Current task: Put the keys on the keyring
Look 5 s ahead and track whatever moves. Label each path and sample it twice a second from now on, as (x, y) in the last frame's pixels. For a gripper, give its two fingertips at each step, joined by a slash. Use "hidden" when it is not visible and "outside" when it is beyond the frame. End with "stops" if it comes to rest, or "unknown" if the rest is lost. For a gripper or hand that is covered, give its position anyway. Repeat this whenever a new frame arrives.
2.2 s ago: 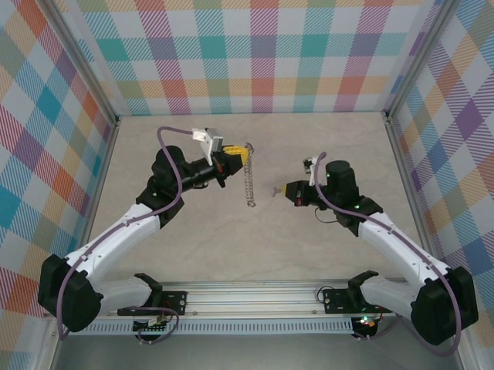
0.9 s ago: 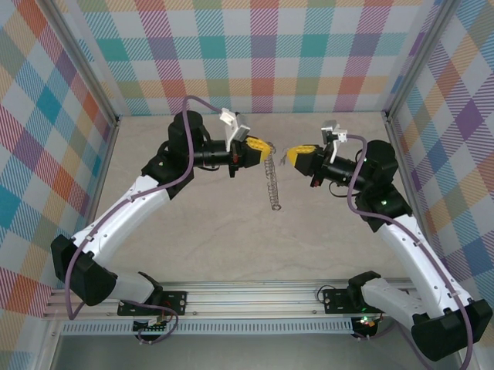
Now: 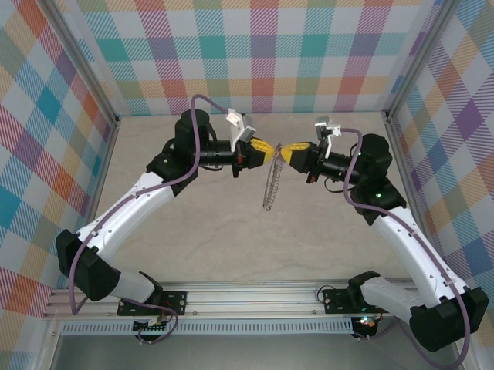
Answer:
large metal keyring: (273, 177) (272, 173) (272, 174) (274, 172) (273, 171) (272, 169) (273, 162) (274, 163) stops
robot's left gripper: (274, 152)/(274, 153) (274, 152)/(274, 152) (273, 151)/(273, 151) (273, 150)/(273, 150) (273, 149)/(273, 149) (273, 144)/(273, 144) (273, 138)/(273, 138) stops
robot's right gripper: (282, 151)/(282, 151) (279, 151)/(279, 151) (281, 149)/(281, 149) (284, 151)/(284, 151) (281, 155)/(281, 155) (279, 152)/(279, 152) (285, 151)/(287, 148) (289, 140)/(291, 137) (286, 136)/(286, 133) (284, 138)/(284, 136) (281, 137)/(281, 135)

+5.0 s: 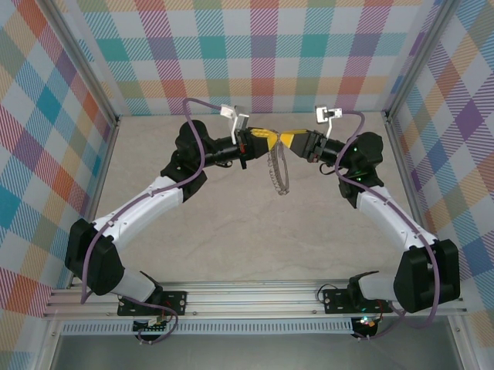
large metal keyring: (278, 163) (274, 163) (270, 161) (267, 164) (267, 166) (269, 170) (269, 168) (271, 165) (271, 159) (268, 153) (268, 154)
key with lilac head: (280, 150) (280, 153) (278, 154) (275, 154) (274, 155) (274, 156) (275, 156) (276, 155) (276, 149) (274, 142) (274, 142)
robot's left gripper: (276, 136)/(276, 137) (275, 135)/(275, 135) (253, 127)/(256, 133) (257, 124)/(260, 134) (262, 139)/(264, 145) (265, 141)/(267, 146) (268, 144)/(269, 147) (270, 143)/(270, 143) (269, 140)/(269, 140) (267, 133)/(267, 133) (267, 134)/(267, 134)
robot's right gripper: (281, 137)/(281, 135) (279, 138)/(279, 138) (277, 140)/(277, 140) (272, 143)/(272, 143) (271, 147)/(271, 147) (270, 146)/(270, 146) (270, 145)/(270, 145) (272, 143)/(272, 143) (291, 143)/(292, 140) (289, 140)/(290, 140) (282, 133)/(282, 134)

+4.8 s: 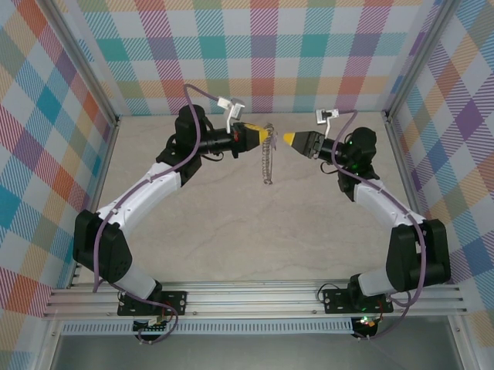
robot's left gripper: (267, 133)/(267, 133) (267, 134)/(267, 134) (267, 132)/(267, 133) (265, 130)/(265, 130) (266, 128)/(266, 128) (266, 127)/(266, 127) (269, 130)/(269, 131) (270, 131)/(270, 131) (270, 131)/(270, 131) (270, 131)/(270, 131) (262, 122)/(266, 127)
robot's right gripper: (284, 137)/(285, 137) (278, 132)/(278, 131) (276, 134)/(276, 134) (272, 137)/(272, 137) (270, 142)/(270, 142) (285, 144)/(286, 142) (282, 126)/(282, 126) (279, 126)/(278, 125) (275, 128)/(275, 127) (275, 130)/(275, 130) (273, 125)/(273, 125)

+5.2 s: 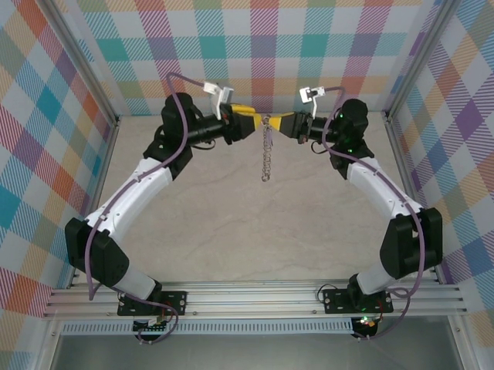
large metal keyring: (267, 149) (259, 140) (259, 135) (262, 134) (262, 132) (262, 131) (261, 132) (261, 138) stops
key with lilac head: (269, 136) (265, 129) (265, 122) (266, 120) (266, 120) (266, 120) (266, 121) stops
robot's left gripper: (253, 111)/(260, 117) (254, 99)/(258, 104) (257, 99)/(260, 102) (259, 106)/(260, 108) (259, 106)/(260, 108) (259, 106)/(261, 108) (257, 103)/(260, 106) (251, 96)/(254, 100) (253, 99)/(256, 102) (262, 104)/(264, 107) (263, 108)/(264, 110)
robot's right gripper: (270, 121)/(270, 121) (265, 113)/(265, 113) (265, 107)/(265, 107) (266, 105)/(266, 105) (266, 105)/(266, 105) (266, 105)/(266, 105) (266, 106)/(266, 106) stops

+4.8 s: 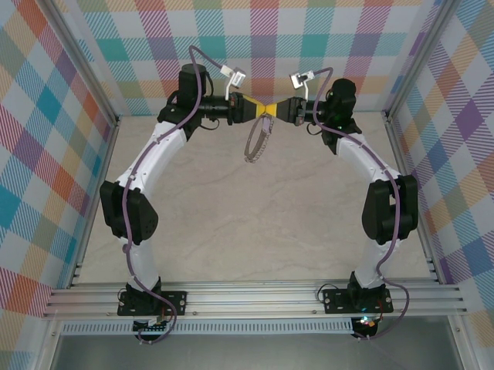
large metal keyring: (259, 137) (261, 139) (268, 139) (269, 137) (270, 139) (271, 136) stops
robot's right gripper: (267, 109)/(267, 109) (267, 110)/(267, 110) (279, 109)/(279, 107) (283, 114)/(282, 112) (281, 110)/(279, 110) (276, 111)/(276, 111) (276, 114)/(275, 114) (280, 112)/(279, 111) (279, 111)/(277, 110) (276, 112)/(276, 112) (274, 112)/(274, 112)

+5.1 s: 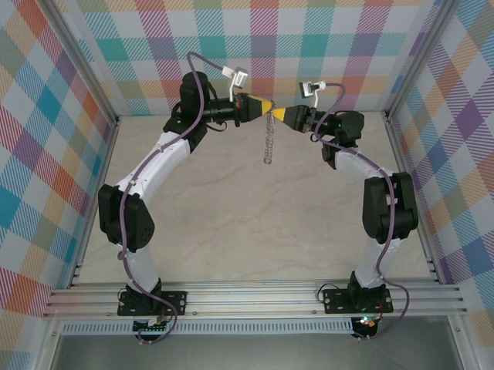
large metal keyring: (270, 133) (266, 131) (268, 133) (267, 133) (266, 131) (266, 129) (260, 129) (259, 129) (262, 128) (266, 127) (269, 125)
key with lilac head: (272, 120) (269, 122) (271, 119) (271, 120) (271, 118) (272, 116) (266, 116) (264, 115) (267, 115) (270, 115) (271, 116)
robot's right gripper: (273, 113)/(273, 113) (269, 119)/(269, 119) (274, 130)/(274, 129) (289, 126)/(297, 124) (282, 110)/(286, 109) (277, 105)/(278, 104) (273, 107)/(273, 107) (270, 106)/(270, 106) (273, 115)/(273, 115) (286, 104)/(287, 103) (274, 101)/(274, 101)

